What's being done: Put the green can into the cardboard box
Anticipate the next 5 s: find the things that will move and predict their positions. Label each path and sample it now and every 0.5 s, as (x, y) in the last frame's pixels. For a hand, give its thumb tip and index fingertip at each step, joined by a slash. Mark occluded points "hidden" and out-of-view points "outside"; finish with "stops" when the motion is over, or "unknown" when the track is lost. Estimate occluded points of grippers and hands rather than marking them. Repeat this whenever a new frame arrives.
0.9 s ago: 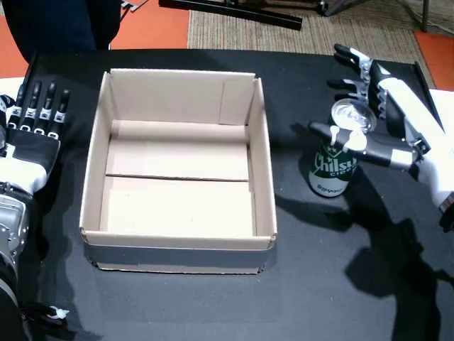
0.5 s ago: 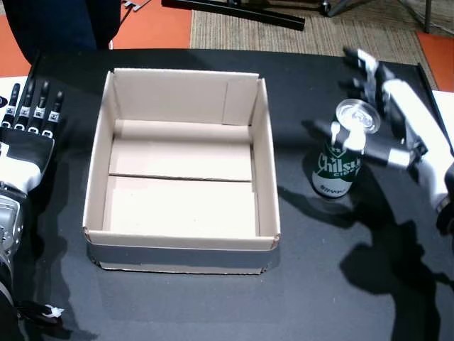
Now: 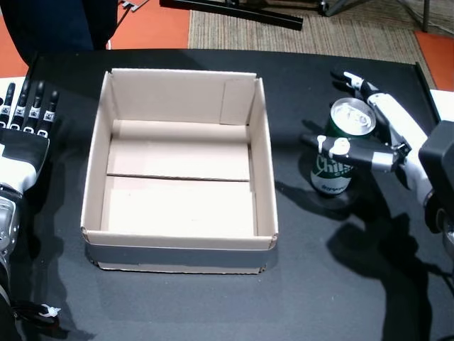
green soda can: (340, 148) (336, 145) (352, 150) hidden hidden hidden (162, 135) (207, 155) (202, 142) (167, 144) (137, 165)
left robot hand: (0, 101)/(12, 83) (0, 100)/(12, 82) (0, 99)/(12, 81) (1, 100)/(13, 82) (1, 100)/(15, 84) (4, 102)/(19, 88) (9, 101)/(26, 86) (10, 99)/(27, 86) (12, 99)/(30, 85) (18, 100)/(36, 83) (17, 101)/(36, 85)
right robot hand: (301, 137)/(331, 72) (306, 138)/(314, 90) (310, 130)/(312, 113) (292, 65)/(298, 56) (273, 0)/(284, 0) (189, 0)/(195, 0) (138, 146)/(112, 92) (176, 200)/(143, 138) (167, 186)/(135, 126) (128, 188)/(104, 124) (118, 194)/(90, 132)

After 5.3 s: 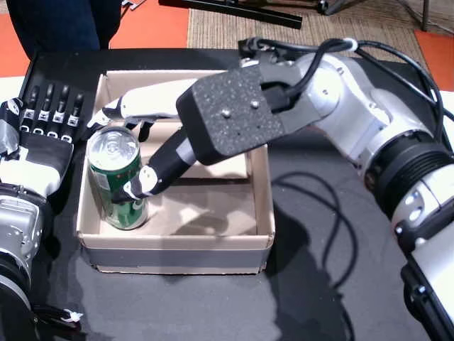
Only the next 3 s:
left robot hand: (17, 101)/(35, 86) (18, 97)/(35, 83) (16, 97)/(33, 82) (12, 97)/(29, 84) (9, 98)/(25, 84) stops
right robot hand: (112, 198)/(82, 136) (120, 166)/(93, 85) (172, 64)/(192, 0) (277, 34)/(306, 0) (304, 45)/(321, 3) (304, 55)/(318, 3) (302, 63)/(316, 2)

